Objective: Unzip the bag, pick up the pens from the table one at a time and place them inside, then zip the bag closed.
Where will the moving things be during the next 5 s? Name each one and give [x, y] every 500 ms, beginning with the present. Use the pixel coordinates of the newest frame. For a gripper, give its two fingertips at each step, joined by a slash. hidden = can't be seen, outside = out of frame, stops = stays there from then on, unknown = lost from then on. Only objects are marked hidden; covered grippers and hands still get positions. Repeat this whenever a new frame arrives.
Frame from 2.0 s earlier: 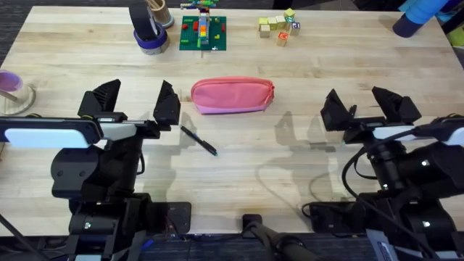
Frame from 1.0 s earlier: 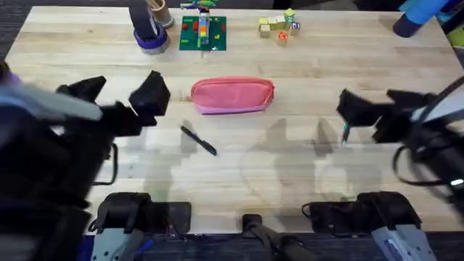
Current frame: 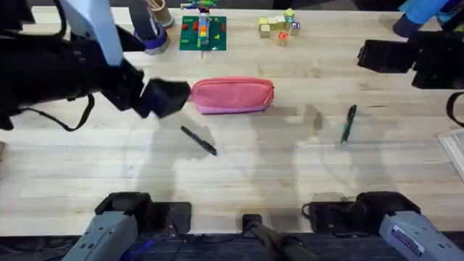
robot's left gripper: [147, 47]/[184, 80] [162, 43]/[184, 93] [178, 61]/[191, 102] [188, 72]/[197, 102] [197, 73]/[203, 101] [201, 74]/[207, 100] [204, 88]/[204, 88] stops
robot's right gripper: [366, 50]/[414, 52] [366, 50]/[414, 52] [366, 50]/[414, 52] [366, 50]/[414, 52] [366, 51]/[414, 53] [366, 51]/[414, 53] [364, 51]/[408, 59] [334, 56]/[369, 62] [325, 56]/[355, 69] [284, 80]/[315, 88] [272, 83]/[302, 92]

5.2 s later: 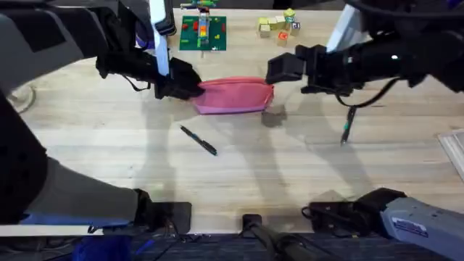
robot's right gripper: [270, 80]/[302, 87] [254, 87]/[285, 91] [255, 88]/[274, 91] [267, 89]/[267, 89] [270, 84]/[270, 84] [271, 76]/[271, 76] [256, 78]/[256, 78] [216, 81]/[216, 81] [195, 84]/[195, 84] [197, 93]/[222, 87] [226, 89]/[258, 69]

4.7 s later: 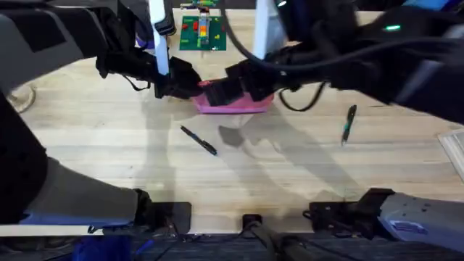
robot's left gripper: [204, 87]/[204, 87] [203, 82]/[205, 91] [201, 75]/[207, 103] [184, 61]/[199, 96] [175, 67]/[193, 105] stops
robot's right gripper: [210, 92]/[240, 78] [228, 89]/[260, 68] [231, 92]/[260, 68] [245, 63]/[273, 34] [246, 60]/[256, 41] [250, 47]/[250, 47] [247, 67]/[247, 67] [241, 77]/[241, 77] [239, 82]/[239, 82] [237, 90]/[237, 90] [238, 106]/[237, 78]

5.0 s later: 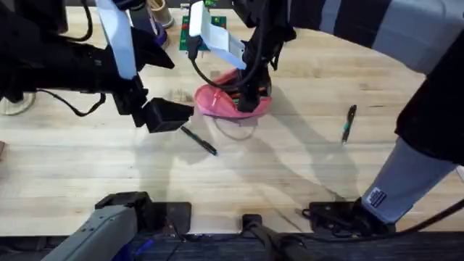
robot's right gripper: [238, 106]/[237, 78] [239, 107]/[238, 79] [255, 81]/[261, 47] [292, 57]/[312, 21] [336, 56]/[377, 32] [381, 76]/[432, 87] [383, 67]/[432, 82] [354, 93]/[391, 110] [339, 104]/[371, 119] [335, 104]/[365, 118] [334, 103]/[358, 116]

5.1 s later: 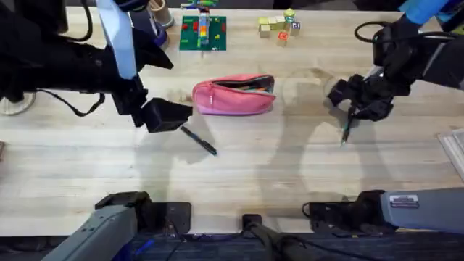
black pen with green band: [348, 125] [340, 118] [317, 81] [292, 67] [274, 71] [264, 76] [254, 81] [241, 85] [235, 86] stops
robot's right gripper: [337, 105]/[355, 114] [349, 109]/[350, 109] [344, 59]/[345, 59] [304, 55]/[304, 55] [298, 65]/[299, 66] [284, 77]/[284, 77] [275, 82]/[275, 82] [262, 87]/[262, 88] [245, 87]/[245, 88] [238, 71]/[247, 103] [229, 45]/[253, 76]

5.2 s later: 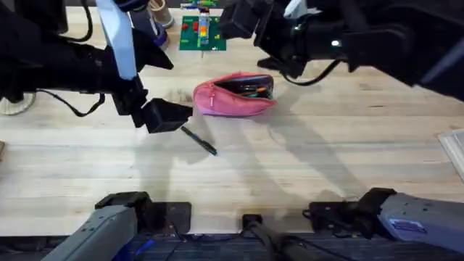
robot's left gripper: [173, 68]/[191, 106] [140, 62]/[167, 102] [100, 66]/[130, 101] [112, 67]/[134, 104] [115, 68]/[134, 107] stops
robot's right gripper: [227, 36]/[260, 59] [209, 88]/[244, 76] [188, 134]/[217, 103] [182, 149]/[209, 116] [184, 153]/[210, 122] [188, 155]/[210, 129] [189, 152]/[204, 132] [196, 144]/[196, 144] [212, 142]/[212, 142] [226, 100]/[226, 99] [263, 88]/[263, 88]

